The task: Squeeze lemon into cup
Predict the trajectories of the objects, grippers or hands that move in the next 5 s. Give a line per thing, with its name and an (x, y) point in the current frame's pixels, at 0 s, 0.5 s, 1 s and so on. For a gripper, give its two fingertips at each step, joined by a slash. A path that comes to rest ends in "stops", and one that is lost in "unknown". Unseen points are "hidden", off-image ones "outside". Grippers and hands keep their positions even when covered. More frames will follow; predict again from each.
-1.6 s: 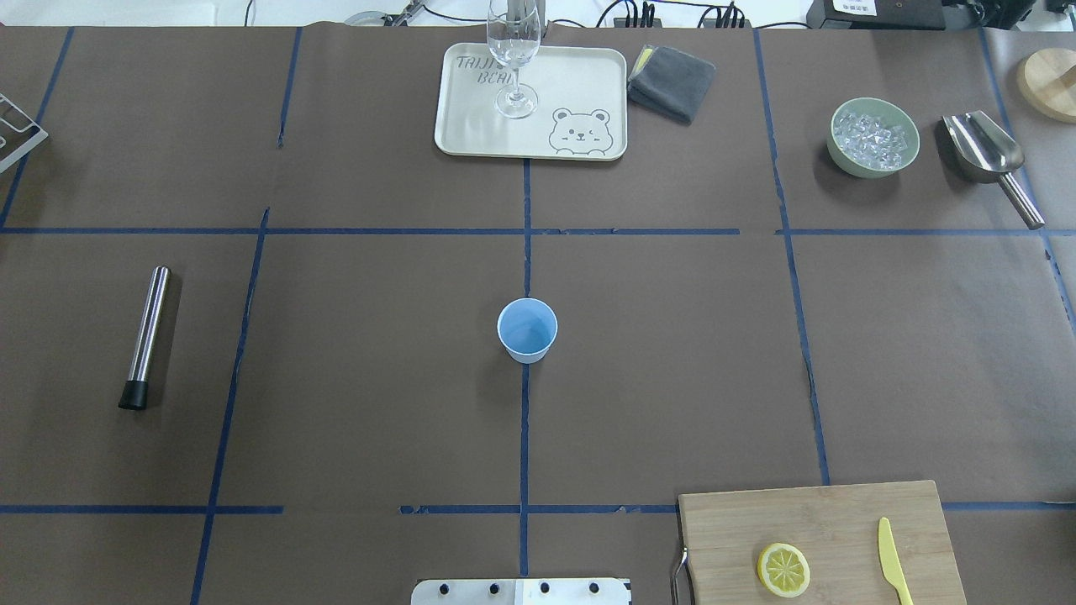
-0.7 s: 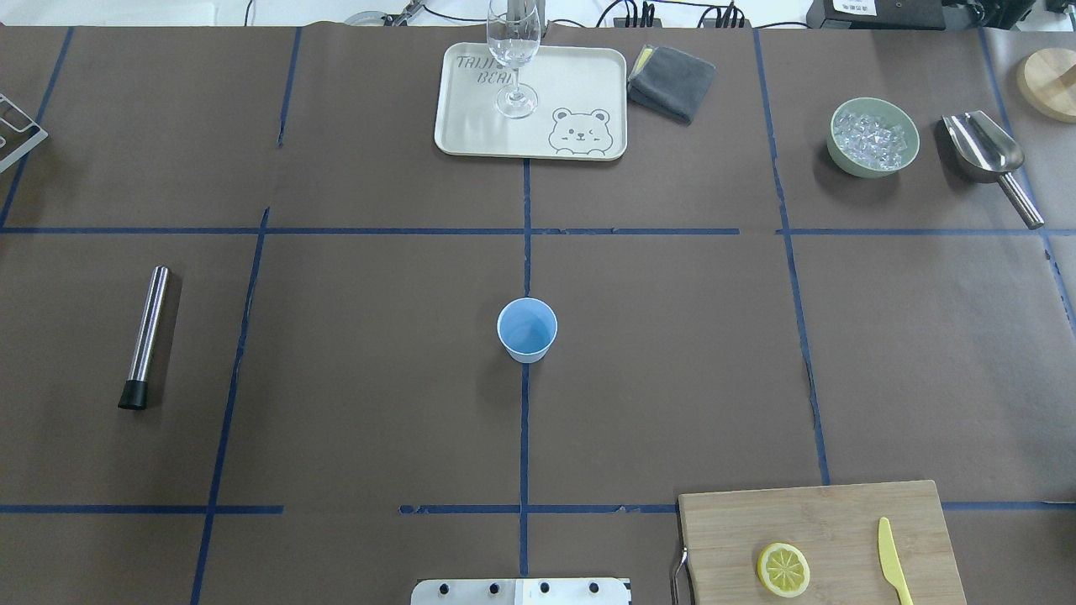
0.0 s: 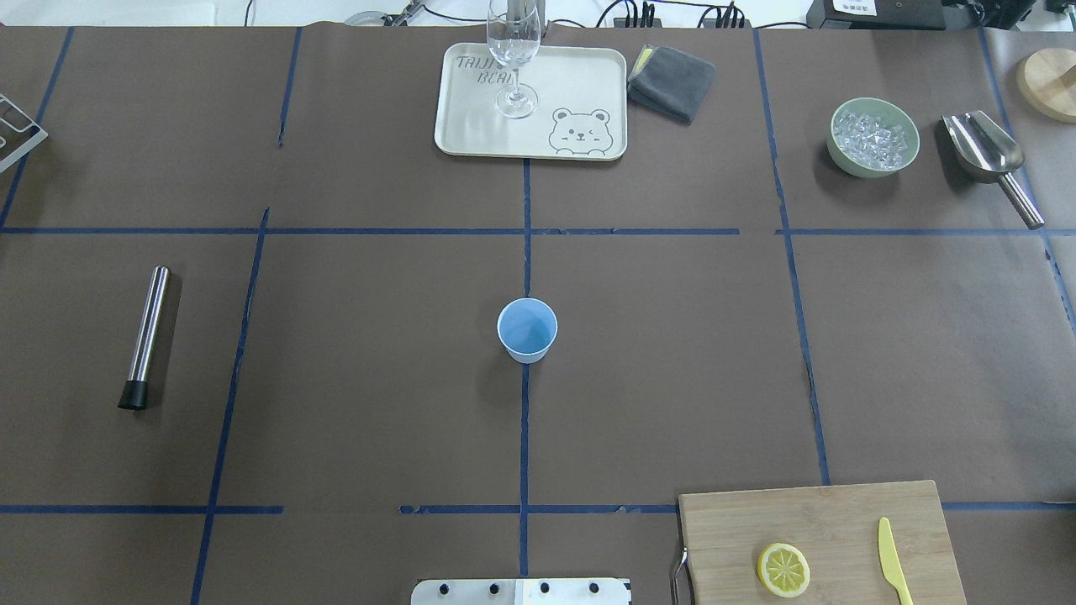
robot's right gripper: outside (1074, 283)/outside (957, 340)/(1005, 325) (839, 422)/(889, 411) (766, 513)/(823, 505) (764, 562)/(830, 558) (768, 575)/(837, 577) (751, 569)/(819, 573) (753, 564)/(816, 568) (760, 562)/(807, 565) (762, 550)/(804, 553)

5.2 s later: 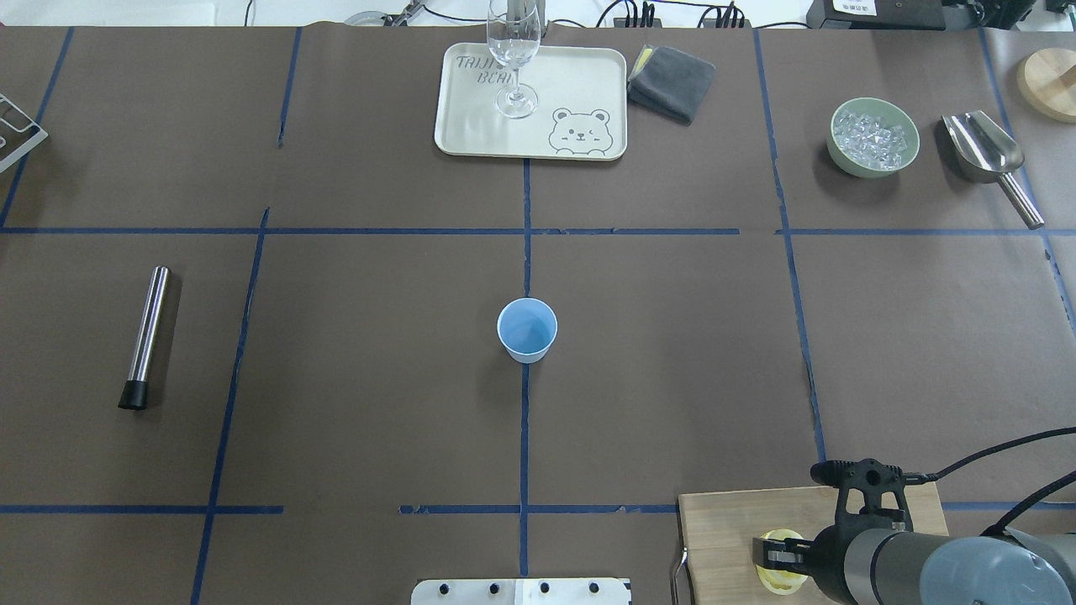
lemon slice: (783, 556) (789, 554) (782, 543) (713, 489) (606, 409) (528, 342) (520, 325) (522, 328) (526, 335) stops
lemon slice: (782, 568) (753, 559) (735, 553) (735, 553) (735, 553) hidden hidden (735, 553) stops
robot's left gripper: outside outside outside outside outside outside outside outside outside/(16, 237) (88, 275)/(147, 280) (110, 293)/(164, 294)
robot's right gripper: (762, 548)/(804, 552) (770, 548)/(808, 552) (764, 538)/(803, 542) (701, 489)/(740, 496) (574, 394)/(613, 406) (508, 331)/(544, 346) (496, 307)/(532, 324) (489, 311)/(541, 334) (504, 286)/(558, 312) (613, 247)/(675, 273) (646, 245)/(712, 271)

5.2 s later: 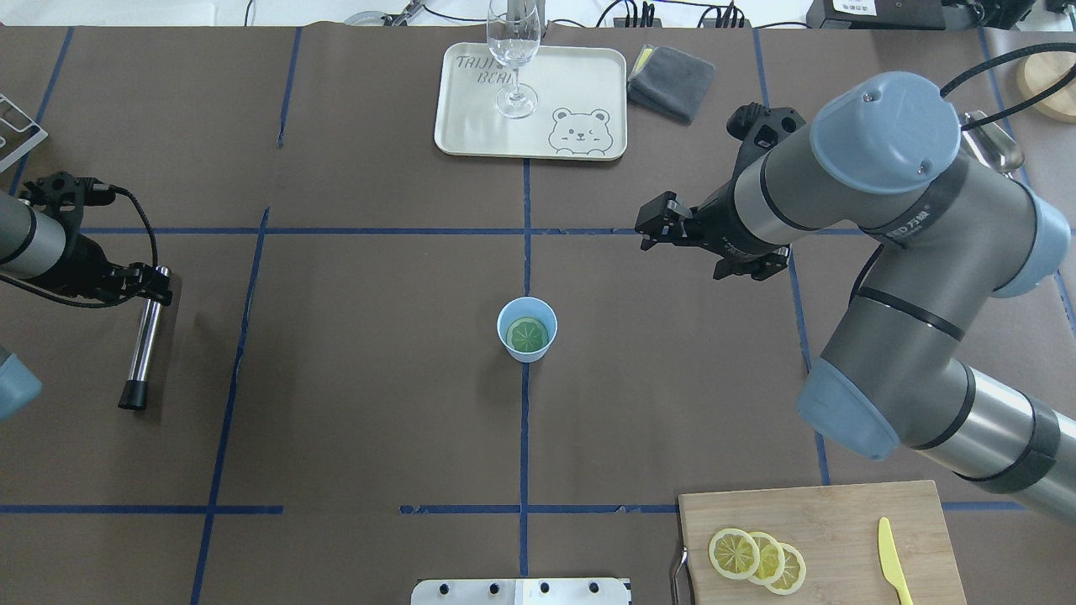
steel muddler with black tip: (146, 339) (146, 339) (150, 332) (226, 300) (366, 265) (478, 241) (512, 244) (516, 243) (518, 262) (524, 285) (527, 288)
robot's left gripper: (117, 297)/(167, 298) (129, 302)/(174, 305) (154, 297)/(172, 299) (227, 251)/(245, 254) (382, 223)/(400, 229) (486, 196)/(506, 205) (502, 206)/(523, 212) (504, 208)/(526, 212) (506, 228)/(527, 233) (514, 255)/(535, 261) (516, 260)/(536, 266)
robot's right gripper: (646, 246)/(713, 271) (648, 248)/(714, 274) (648, 249)/(714, 275) (650, 249)/(716, 275) (676, 240)/(742, 267) (721, 227)/(788, 251) stops

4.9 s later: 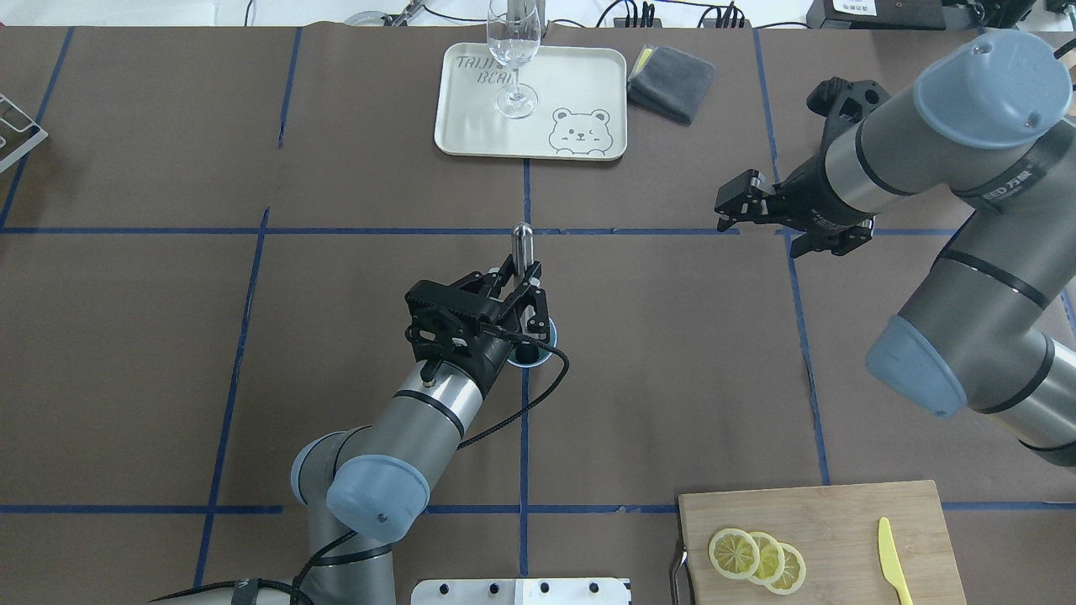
steel muddler with black tip: (525, 291) (544, 274) (480, 263) (407, 253) (324, 260) (227, 289) (130, 318) (119, 319) stops
robot's left gripper: (516, 260)/(536, 266) (534, 244)/(556, 251) (552, 188)/(574, 198) (475, 192)/(493, 201) (308, 230)/(326, 235) (192, 273)/(211, 276) (132, 283)/(152, 285) (118, 283)/(138, 285) (116, 284)/(137, 286) (118, 285)/(138, 288) (110, 285)/(145, 289)

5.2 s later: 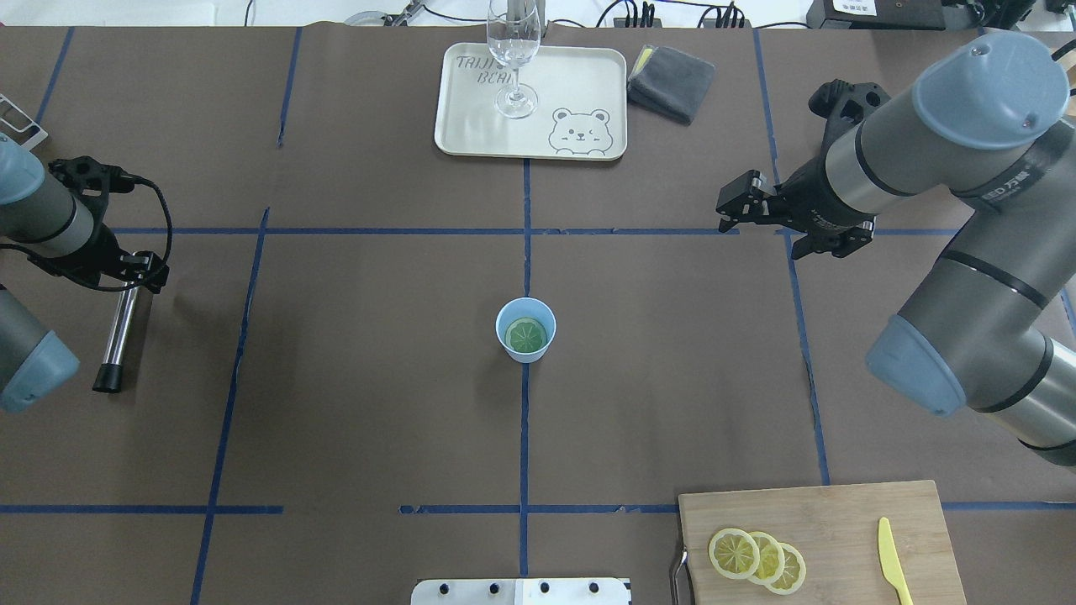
robot's left gripper: (100, 281)/(153, 287) (72, 228)/(140, 237) outside outside outside outside outside outside outside outside outside
robot's right gripper: (723, 227)/(790, 251) (734, 233)/(801, 256) (828, 233)/(897, 245) (991, 244)/(1058, 240) outside outside outside outside outside outside outside

